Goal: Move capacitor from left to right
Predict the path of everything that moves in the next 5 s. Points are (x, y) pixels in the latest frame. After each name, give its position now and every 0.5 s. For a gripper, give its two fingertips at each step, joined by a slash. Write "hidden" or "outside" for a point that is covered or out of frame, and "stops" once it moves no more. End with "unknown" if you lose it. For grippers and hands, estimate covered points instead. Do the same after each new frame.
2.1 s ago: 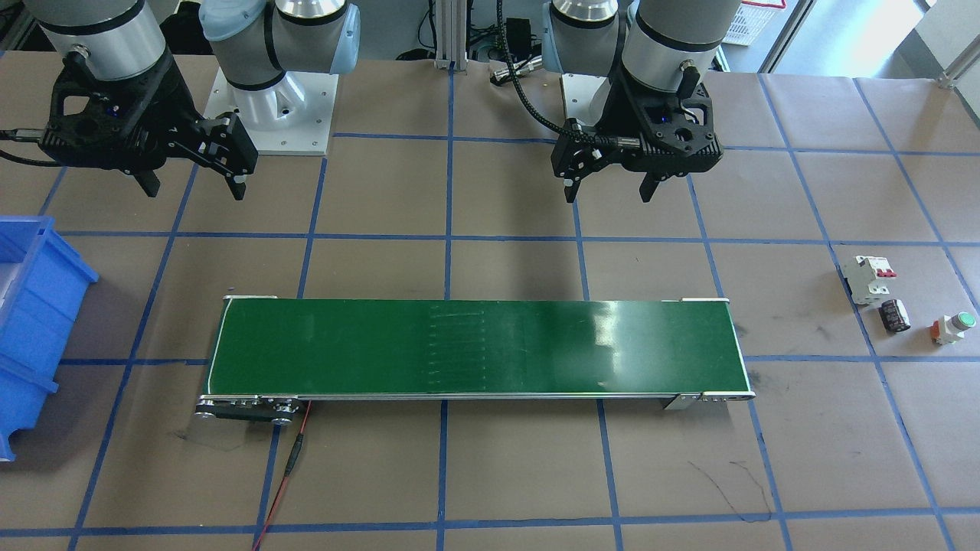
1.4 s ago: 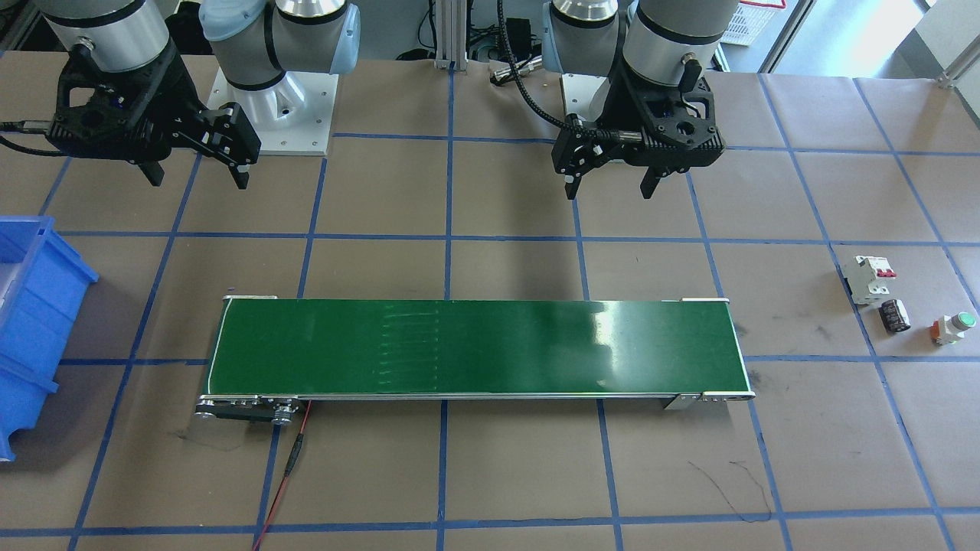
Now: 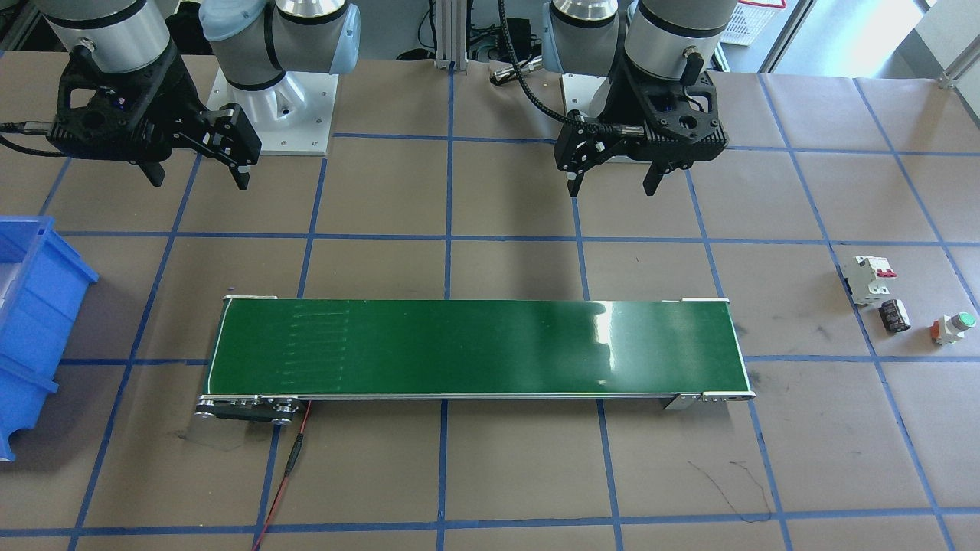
robot's left gripper: (643, 192)/(574, 193) (643, 192)/(574, 193) (668, 206)/(598, 208) (806, 214)/(746, 233) (930, 199)/(881, 229) outside/(949, 262) outside/(952, 282) (958, 290)/(908, 290) (928, 303)/(884, 302) (925, 312)/(881, 311) (918, 322)/(875, 319)
robot's right gripper: (244, 188)/(166, 185) (241, 189)/(162, 186) (241, 189)/(162, 185) (242, 188)/(164, 184) (244, 190)/(165, 186) (242, 196)/(164, 192) (250, 203)/(174, 200) (285, 232)/(215, 234) (298, 278)/(231, 283) (303, 311)/(238, 315) (325, 318)/(266, 322)

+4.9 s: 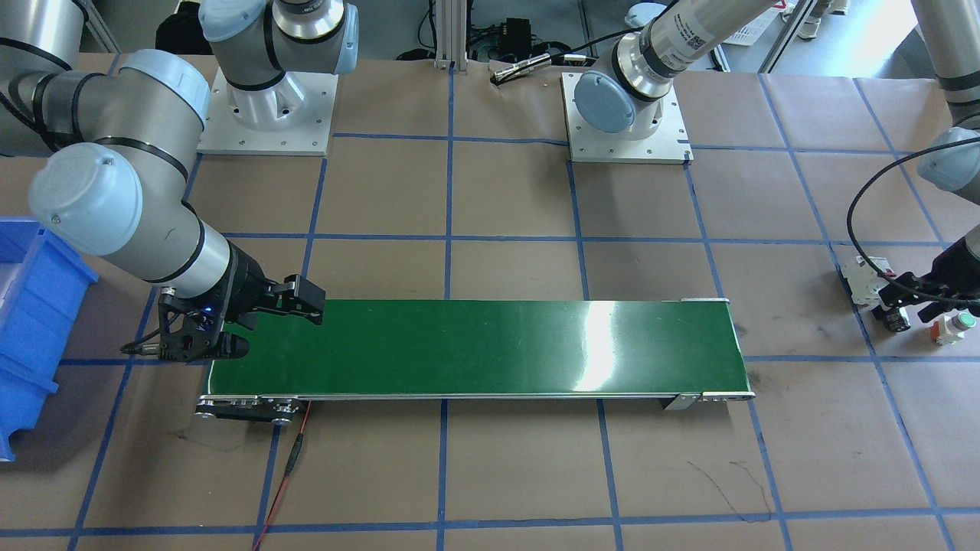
black cylindrical capacitor: (894, 317) (894, 317) (894, 317) (894, 317) (907, 305) (920, 293) (899, 287) (848, 287) (796, 286) (750, 302) (705, 321)
robot's left gripper: (918, 320)/(875, 318) (922, 323)/(880, 321) (921, 324)/(878, 322) (920, 322)/(877, 321) (912, 320)/(880, 319) (902, 313)/(887, 313) (977, 265)/(959, 266) outside/(963, 272) (824, 281)/(802, 283) (712, 290)/(690, 291) (677, 311)/(657, 310)
robot's right gripper: (320, 318)/(259, 323) (327, 317)/(270, 320) (328, 317)/(270, 320) (328, 317)/(271, 320) (325, 318)/(268, 322) (321, 331)/(262, 334) (321, 345)/(263, 348) stops

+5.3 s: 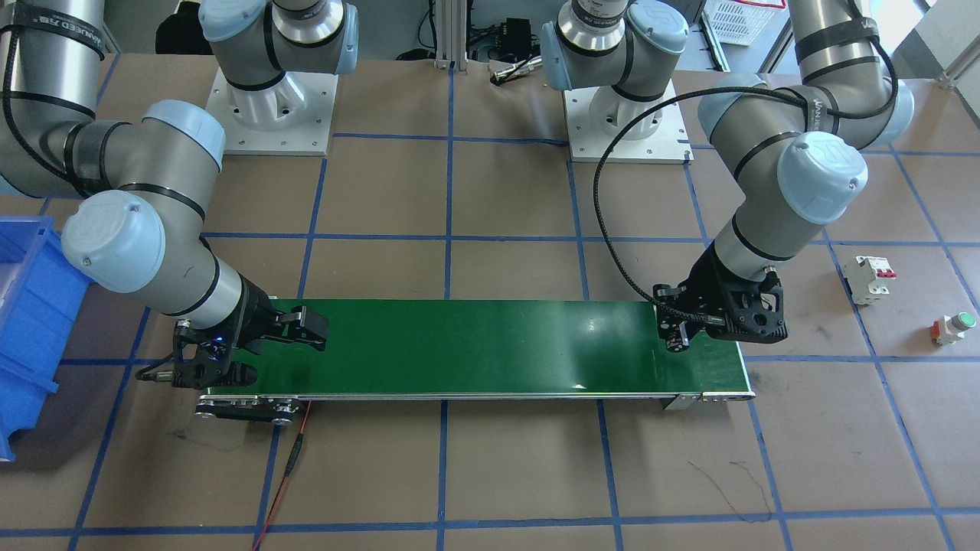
black cylindrical capacitor: (674, 335) (671, 341) (667, 346) (657, 348) (647, 350) (619, 350) (592, 349) (563, 349) (533, 349) (506, 349) (477, 349)
robot's left gripper: (681, 335)/(660, 333) (681, 347)/(660, 345) (674, 347)/(654, 345) (668, 348)/(649, 346) (675, 345)/(637, 343) (684, 314)/(629, 320) (721, 240)/(657, 246) (745, 155)/(673, 163) (754, 148)/(680, 157) (767, 156)/(691, 165) (740, 158)/(665, 159)

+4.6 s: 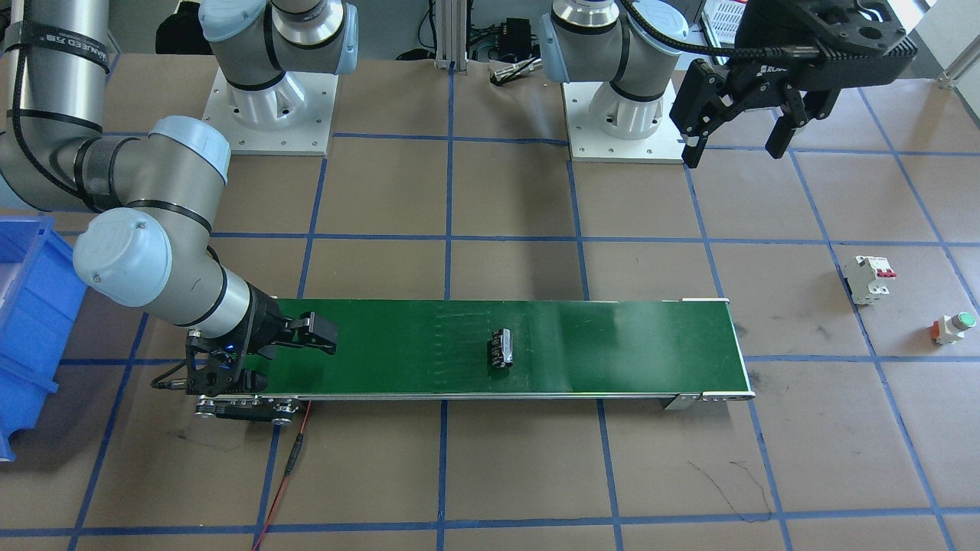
black cylindrical capacitor: (501, 349) (471, 349) (440, 349) (409, 349) (378, 349) (348, 349) (318, 349) (281, 344) (225, 327) hidden hidden
robot's left gripper: (767, 156)/(690, 165) (737, 156)/(662, 156) (745, 149)/(669, 151) (749, 145)/(673, 148) stops
robot's right gripper: (334, 349)/(278, 353) (333, 349)/(277, 353) (333, 348)/(278, 352) (338, 348)/(283, 352) (342, 344)/(288, 348) (343, 343)/(290, 347) (341, 344)/(289, 348) (300, 349)/(279, 351) (247, 335)/(225, 337) (108, 281)/(82, 284) outside

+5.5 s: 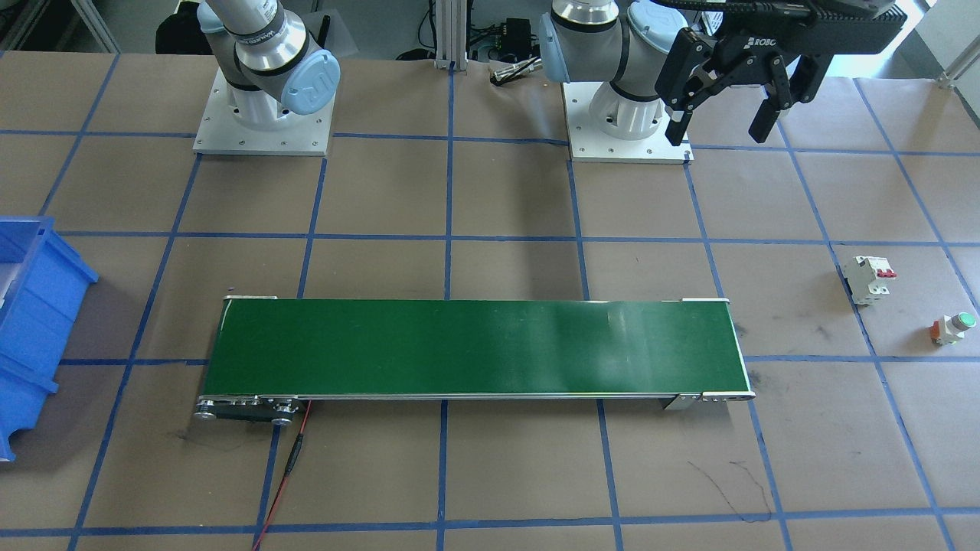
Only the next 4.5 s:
robot's right gripper: outside outside outside outside outside outside outside outside (165, 228)/(82, 223) (314, 212)/(238, 212)

